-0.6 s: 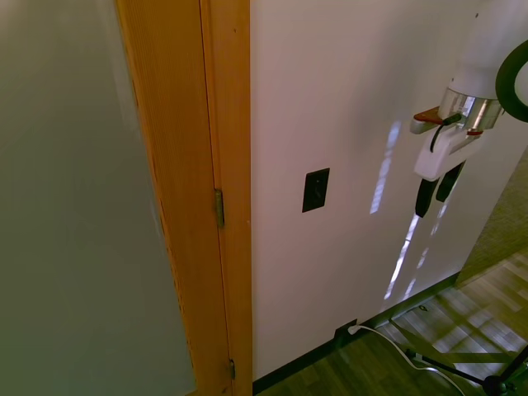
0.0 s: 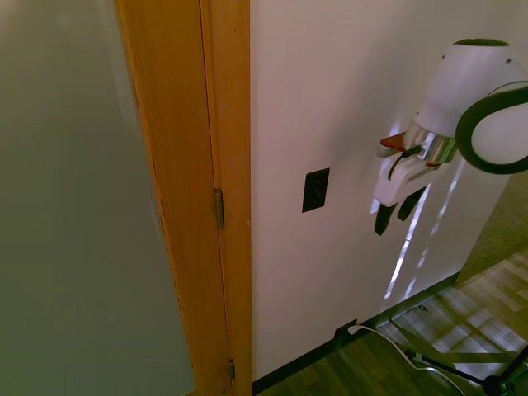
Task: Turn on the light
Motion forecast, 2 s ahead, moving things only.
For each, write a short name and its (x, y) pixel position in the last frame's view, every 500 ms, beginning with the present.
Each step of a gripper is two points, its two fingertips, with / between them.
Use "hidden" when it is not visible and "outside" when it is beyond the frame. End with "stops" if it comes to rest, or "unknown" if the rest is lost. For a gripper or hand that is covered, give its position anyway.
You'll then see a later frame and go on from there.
robot gripper with black fingers: (379, 234)/(401, 219) (330, 216)/(358, 207) (312, 207)/(337, 200) (311, 207)/(327, 203) (316, 205)/(320, 204)

